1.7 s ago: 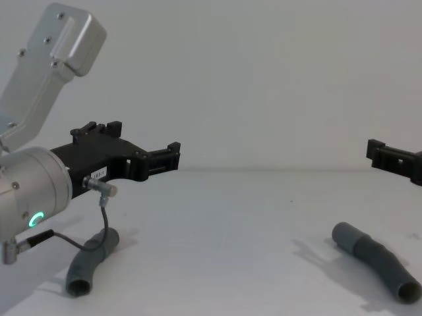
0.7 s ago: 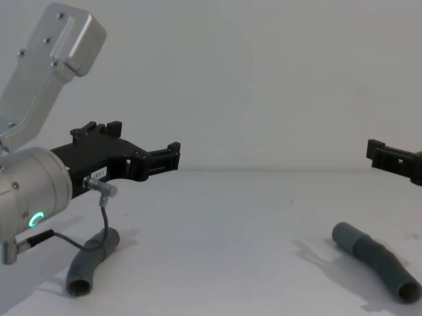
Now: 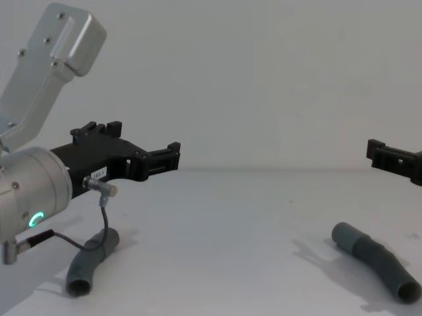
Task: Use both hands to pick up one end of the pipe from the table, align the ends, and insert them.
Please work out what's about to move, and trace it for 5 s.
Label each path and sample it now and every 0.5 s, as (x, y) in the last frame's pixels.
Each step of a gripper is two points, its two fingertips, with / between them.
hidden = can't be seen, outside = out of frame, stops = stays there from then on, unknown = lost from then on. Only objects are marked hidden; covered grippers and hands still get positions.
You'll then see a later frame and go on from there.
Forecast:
left gripper: (175, 152)/(116, 130) (175, 152)/(116, 130) (175, 152)/(116, 130) (175, 152)/(116, 130) (171, 158)/(111, 136) (157, 179)/(94, 158) (129, 230)/(60, 210) (107, 264)/(36, 243) (105, 257)/(37, 236) (116, 245)/(51, 223) (126, 247)/(61, 226)

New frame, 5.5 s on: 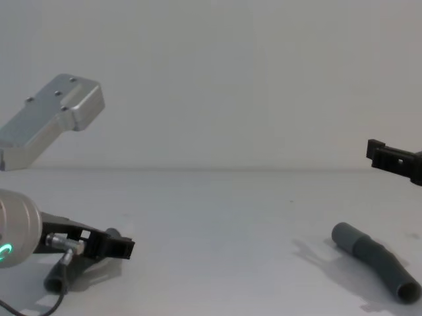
gray hose with white connector: (84, 254) (84, 254) (83, 253) (80, 251) stops
left gripper: (131, 248)/(65, 227) (128, 256)/(62, 237) (119, 258)/(65, 242) (106, 256)/(71, 245) (96, 254)/(76, 247) stops
right gripper: (371, 149)/(421, 138) (371, 149)/(421, 138) (371, 149)/(421, 138) (371, 149)/(421, 138) (371, 149)/(421, 138) (371, 149)/(421, 138) (369, 150)/(421, 139) (370, 182)/(421, 169) (372, 211)/(421, 196) (370, 237)/(421, 220) (365, 257)/(421, 238)

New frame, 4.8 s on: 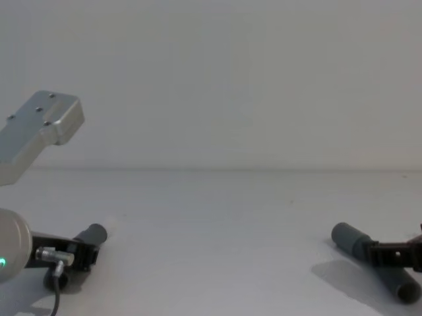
gray hose with white connector: (77, 250) (77, 250) (77, 250) (77, 250) (77, 250) (77, 250) (79, 246) (90, 213) (111, 163) (136, 130) (156, 122)
gray hose with wide socket: (377, 257) (377, 257) (377, 257) (377, 257) (376, 257) (375, 257) (375, 257) (375, 257) (375, 257) (378, 250) (378, 219)
left gripper: (95, 254)/(76, 247) (95, 254)/(76, 247) (95, 254)/(76, 247) (95, 254)/(76, 247) (95, 254)/(76, 247) (95, 254)/(76, 247) (97, 251)/(78, 243) (104, 219)/(87, 209) (122, 170)/(105, 156) (146, 137)/(130, 121) (166, 130)/(152, 112)
right gripper: (367, 251)/(421, 233) (363, 265)/(421, 246) (360, 266)/(418, 248) (357, 274)/(416, 255) (366, 274)/(406, 260) (377, 273)/(398, 262) (377, 273)/(398, 262) (377, 273)/(398, 262) (377, 273)/(398, 262) (380, 267)/(402, 255) (380, 236)/(402, 224)

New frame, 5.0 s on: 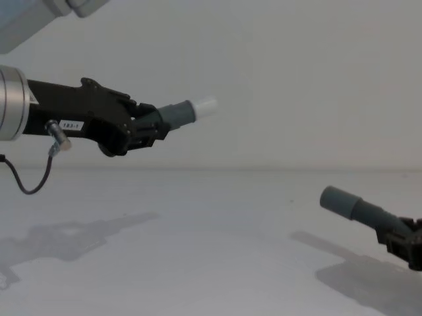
gray hose with white connector: (156, 122) (175, 118) (177, 115) (175, 112) (176, 104) (179, 101) (182, 100) (186, 96) (191, 89) (190, 88) (189, 93)
gray hose with wide socket: (378, 219) (373, 183) (369, 162) (367, 151) (362, 149) (357, 148) (359, 129) (359, 119) (356, 120) (357, 118) (365, 117)
left gripper: (166, 130)/(152, 112) (181, 128)/(170, 109) (181, 125)/(173, 105) (179, 121)/(174, 101) (178, 114)/(177, 92) (180, 111)/(180, 87) (184, 110)/(185, 87) (188, 106)/(190, 84) (192, 99)/(194, 77) (190, 99)/(193, 76) (189, 103)/(192, 82)
right gripper: (380, 236)/(402, 224) (378, 202)/(398, 189) (378, 184)/(394, 168) (381, 178)/(395, 155) (374, 173)/(386, 151) (368, 170)/(381, 149) (370, 152)/(383, 129) (369, 141)/(382, 117) (363, 142)/(377, 118) (365, 140)/(378, 115) (373, 138)/(386, 111)

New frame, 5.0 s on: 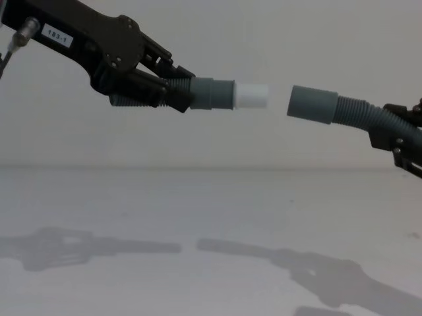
gray hose with white connector: (189, 93) (191, 94) (193, 97) (195, 100) (197, 101) (200, 102) (204, 102) (209, 102) (210, 102) stops
gray hose with wide socket: (365, 117) (363, 119) (357, 119) (352, 119) (348, 118) (347, 118) (346, 118) (344, 116) (342, 112) (339, 109) (339, 108)
left gripper: (189, 103)/(192, 82) (190, 103)/(193, 83) (191, 106)/(195, 86) (193, 109)/(196, 89) (195, 111)/(198, 90) (198, 111)/(202, 90) (201, 111)/(205, 90) (206, 111)/(210, 90) (208, 112)/(212, 90) stops
right gripper: (373, 138)/(386, 111) (371, 142)/(384, 114) (365, 141)/(378, 114) (358, 140)/(372, 114) (354, 140)/(368, 114) (353, 140)/(367, 114) (353, 140)/(366, 113) (352, 137)/(365, 111) (350, 134)/(363, 107) (347, 132)/(359, 104) (346, 131)/(358, 103)

